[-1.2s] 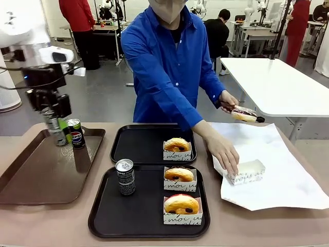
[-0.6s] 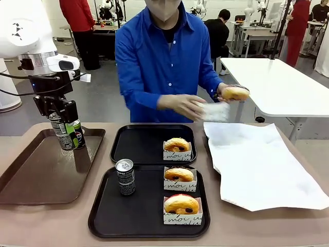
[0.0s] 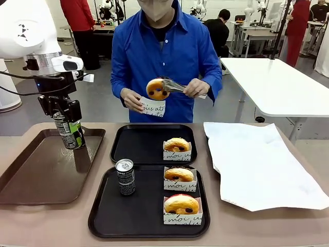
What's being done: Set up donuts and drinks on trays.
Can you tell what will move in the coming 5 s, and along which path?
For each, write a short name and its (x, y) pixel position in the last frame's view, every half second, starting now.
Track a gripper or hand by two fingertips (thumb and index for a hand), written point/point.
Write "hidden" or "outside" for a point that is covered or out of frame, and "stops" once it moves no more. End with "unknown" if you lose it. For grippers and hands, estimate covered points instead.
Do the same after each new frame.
black soda can: (66, 131) (83, 126) (100, 121) (51, 131) (78, 126) (121, 119) (141, 122) (142, 129) (141, 133) stops
chocolate-glazed donut: (158, 89) (164, 104) (170, 118) (177, 130) stops
white printed paper donut holder: (152, 107) (160, 117) (169, 126) (176, 134) stops
metal tongs: (182, 89) (196, 85) (210, 81) (215, 79) (207, 81) (195, 80) (195, 79) (200, 80) (204, 81) stops
hand on the left: (142, 98)/(144, 106) (150, 108)/(152, 116) (158, 118)/(160, 125) (164, 128)/(166, 136) (125, 121)/(120, 128) outside outside outside outside outside outside
hand on the right: (184, 91)/(188, 95) (196, 89)/(199, 93) (208, 87)/(210, 92) (207, 86)/(214, 90) (200, 87)/(206, 92) (189, 89)/(195, 92) (189, 88)/(194, 92) (193, 89)/(199, 93) (197, 91)/(203, 94) stops
robot's left gripper: (73, 132)/(61, 128) (94, 123)/(83, 119) (108, 123)/(97, 120) (59, 132)/(47, 129) (88, 126)/(77, 122) (128, 122)/(117, 118) (152, 125)/(141, 121) (148, 132)/(138, 128) (148, 136)/(135, 130) (146, 127)/(129, 119) (133, 130)/(113, 123)

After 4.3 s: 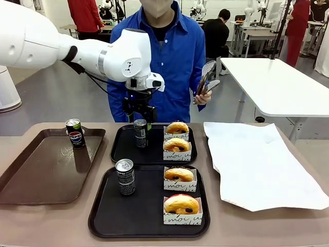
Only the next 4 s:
robot's left gripper: (149, 130)/(132, 123) (138, 126)/(120, 119) (125, 135)/(105, 128) (129, 133)/(109, 126) (118, 106)/(97, 111) (59, 92)/(46, 111) (24, 95)/(23, 119) (15, 106)/(19, 129) (10, 107)/(16, 130)

